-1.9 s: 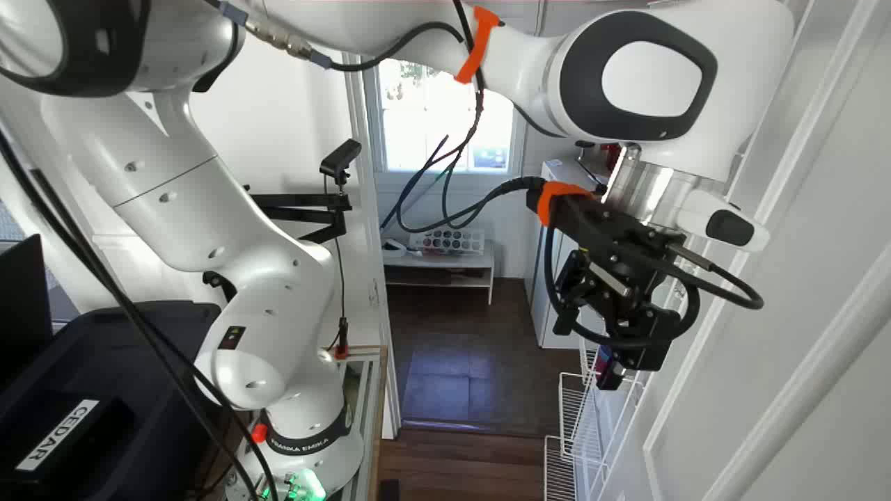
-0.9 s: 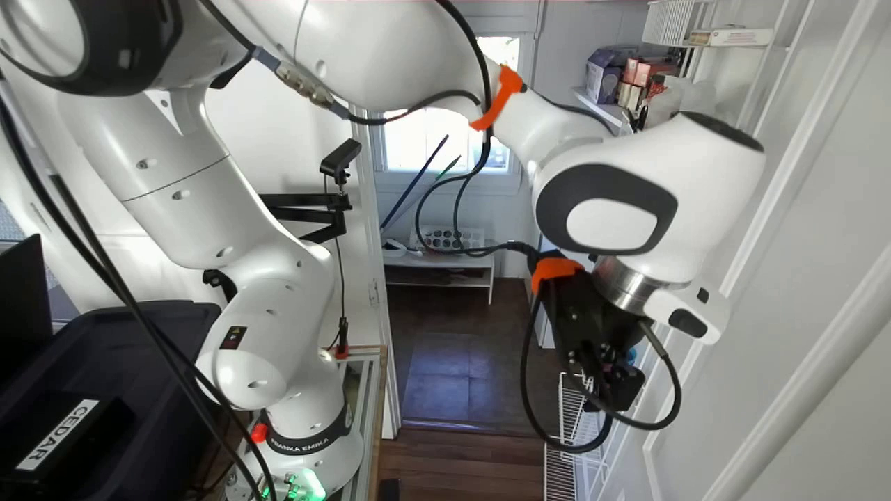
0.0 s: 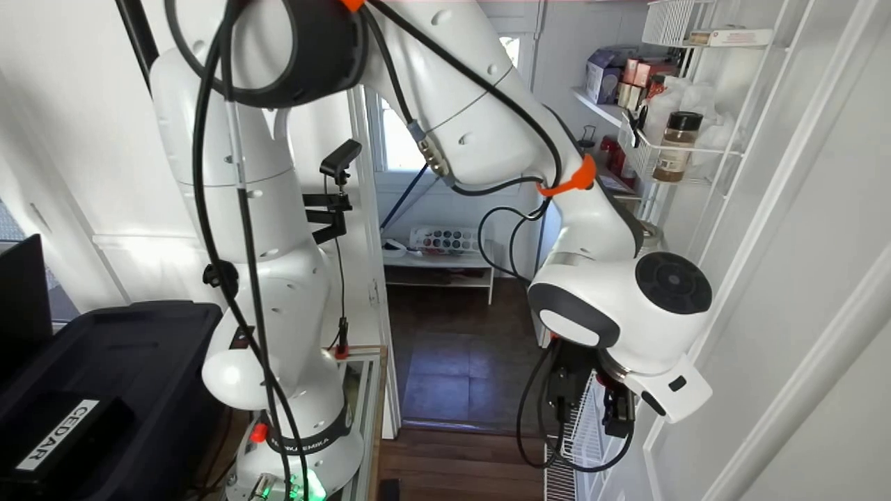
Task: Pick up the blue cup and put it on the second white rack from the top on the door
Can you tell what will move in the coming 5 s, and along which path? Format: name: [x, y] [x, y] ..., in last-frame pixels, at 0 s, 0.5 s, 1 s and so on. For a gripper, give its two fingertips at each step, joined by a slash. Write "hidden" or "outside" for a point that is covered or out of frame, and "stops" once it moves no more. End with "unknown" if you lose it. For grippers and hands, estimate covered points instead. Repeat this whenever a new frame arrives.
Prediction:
gripper: [608, 424]/[608, 373] [614, 411]/[613, 363] [617, 386]/[620, 345] [625, 379]/[626, 338] [603, 385]/[605, 345] [608, 383]/[609, 349] [610, 375]/[610, 362] [614, 373]/[614, 372] [616, 357]/[616, 355] [623, 355]/[623, 353] [625, 364]/[624, 363]

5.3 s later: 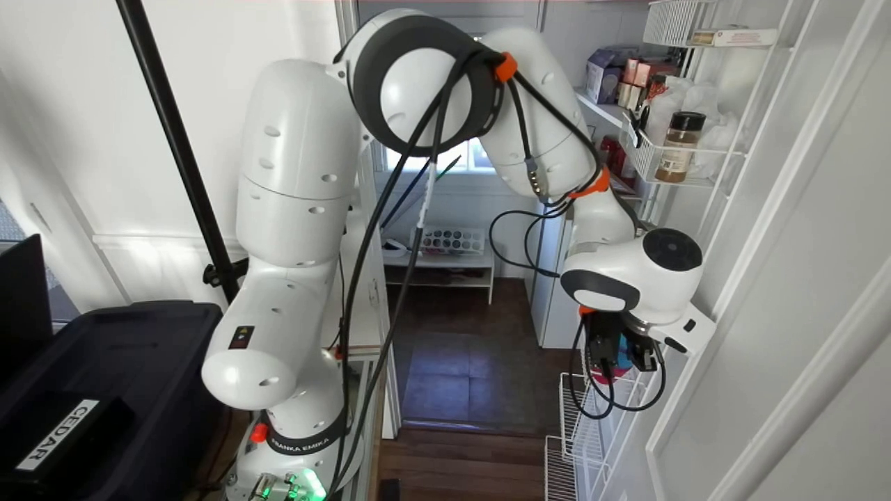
blue cup: [617, 352] [615, 338] [610, 344] [605, 352] [604, 356] hidden hidden hidden hidden [649, 239] [648, 240]
gripper: [632, 357]/[632, 356] [635, 343]/[634, 341] [610, 348]/[610, 347] [600, 358]/[600, 356] [617, 360]/[617, 358] [634, 317]/[634, 316] [646, 280]/[645, 278] [660, 244]/[659, 243] [675, 242]/[674, 241] [673, 239]/[672, 237] [671, 249]/[670, 248]

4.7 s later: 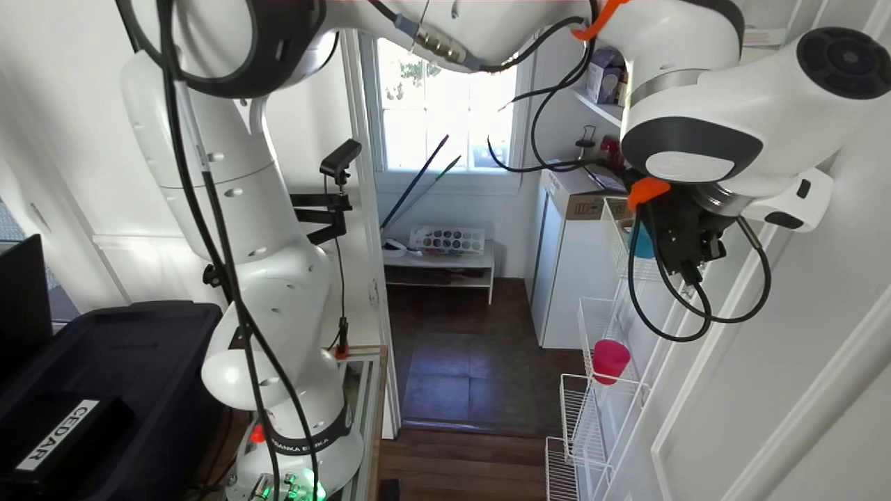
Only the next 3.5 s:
blue cup: [649, 239] [648, 241] [650, 244] [650, 250] [649, 258] stops
gripper: [671, 246]/[670, 245] [671, 249]/[670, 248] [671, 251]/[670, 250] [671, 254]/[670, 253] [674, 262]/[667, 246] [683, 271]/[666, 232] [698, 269]/[679, 220] [693, 276]/[677, 220]

